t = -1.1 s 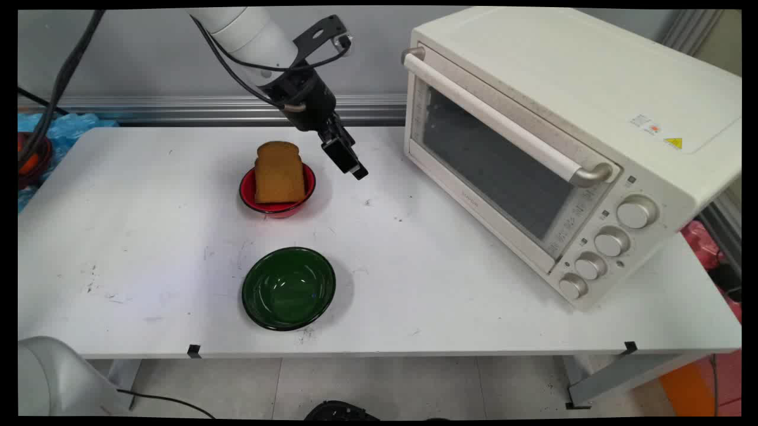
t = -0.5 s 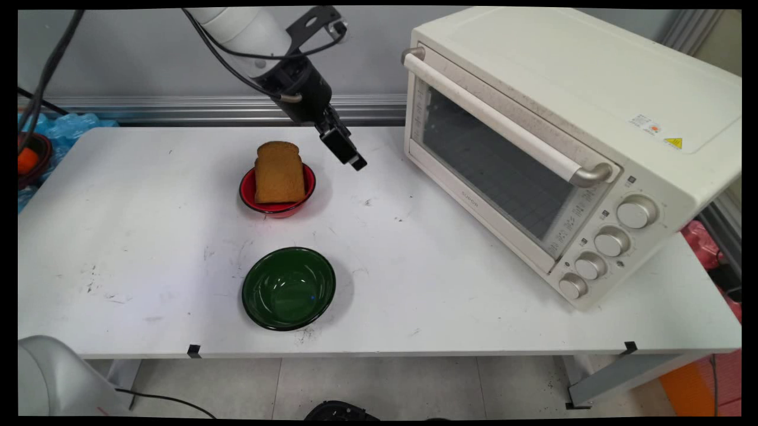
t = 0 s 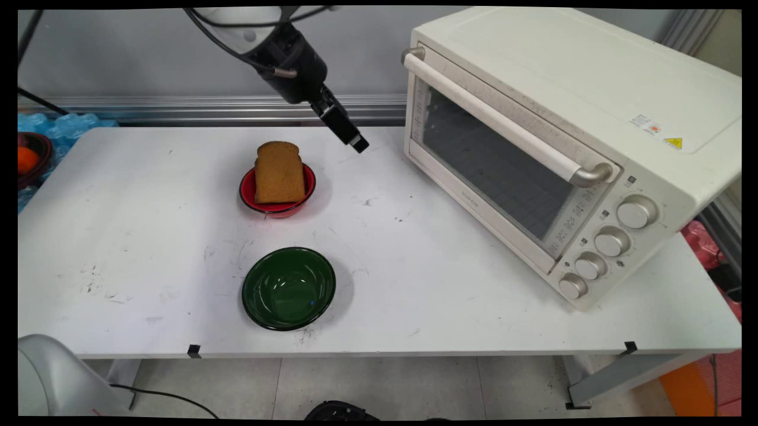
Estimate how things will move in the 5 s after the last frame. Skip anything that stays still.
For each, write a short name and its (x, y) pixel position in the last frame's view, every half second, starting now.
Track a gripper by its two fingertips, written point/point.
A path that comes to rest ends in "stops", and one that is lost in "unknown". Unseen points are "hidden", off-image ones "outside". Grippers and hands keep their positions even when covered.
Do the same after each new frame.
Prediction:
black robot gripper: (361, 151)/(365, 147) (387, 129)/(388, 125) (413, 106)/(411, 102) (436, 88)/(434, 84) (459, 72)/(456, 68) (480, 63)/(476, 59) (494, 80)/(489, 77) (489, 91)/(485, 87) (479, 94)/(474, 91) (470, 98)/(465, 95) (459, 107)/(454, 104)

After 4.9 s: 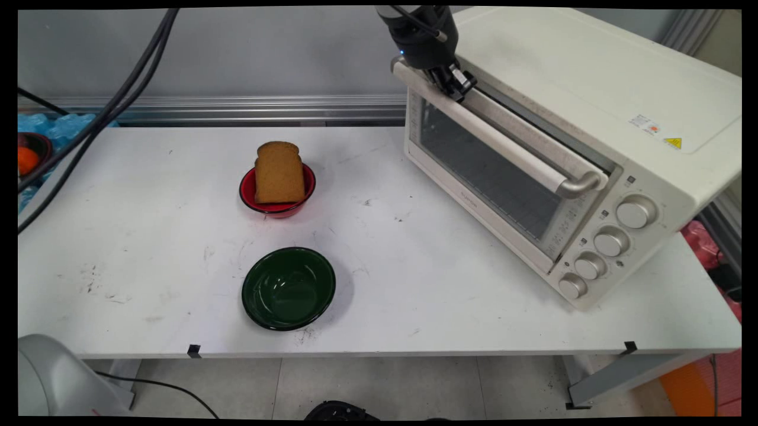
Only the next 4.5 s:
oven door with glass window and handle: (487, 157) (478, 164) (470, 172) (462, 179) (455, 188) (448, 197) (441, 206) (436, 215) (432, 220) (431, 222)
black robot gripper: (463, 103)/(458, 99) (446, 120)/(442, 116) (430, 136)/(425, 133) (417, 148)/(412, 145) (405, 165)/(402, 161) (394, 179)/(391, 176) (383, 193)/(379, 190) (368, 207)/(364, 203) (360, 213)/(356, 209) (356, 215)/(353, 212)

